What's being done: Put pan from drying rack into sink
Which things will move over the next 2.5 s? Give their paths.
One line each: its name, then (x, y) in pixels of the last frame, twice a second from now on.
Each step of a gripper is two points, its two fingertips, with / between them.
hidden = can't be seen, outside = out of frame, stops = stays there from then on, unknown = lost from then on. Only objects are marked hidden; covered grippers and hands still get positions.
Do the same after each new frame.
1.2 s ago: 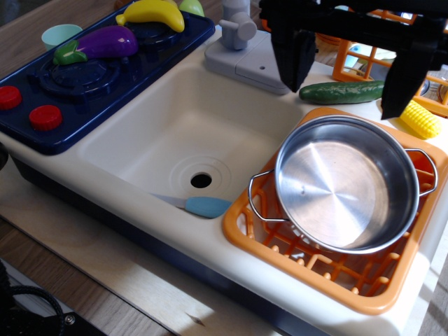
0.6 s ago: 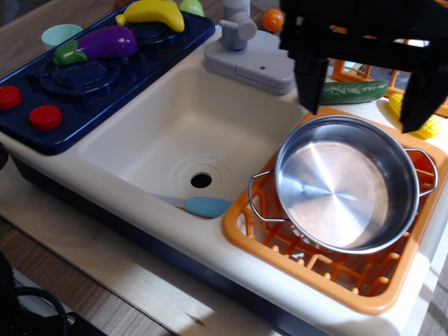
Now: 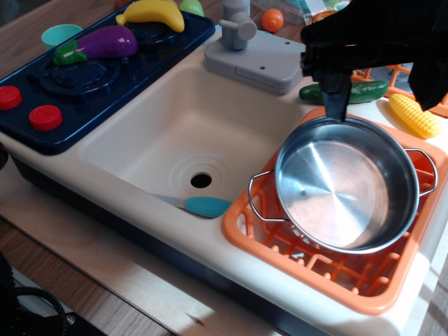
stainless steel pan: (346, 185) (346, 185) (346, 185) (330, 185) (302, 185) (279, 132)
black robot gripper: (337, 120)/(426, 110) (343, 131)/(420, 105) (335, 151)/(402, 117) (332, 164)/(380, 136) (338, 171)/(358, 159) (336, 126)/(351, 119)

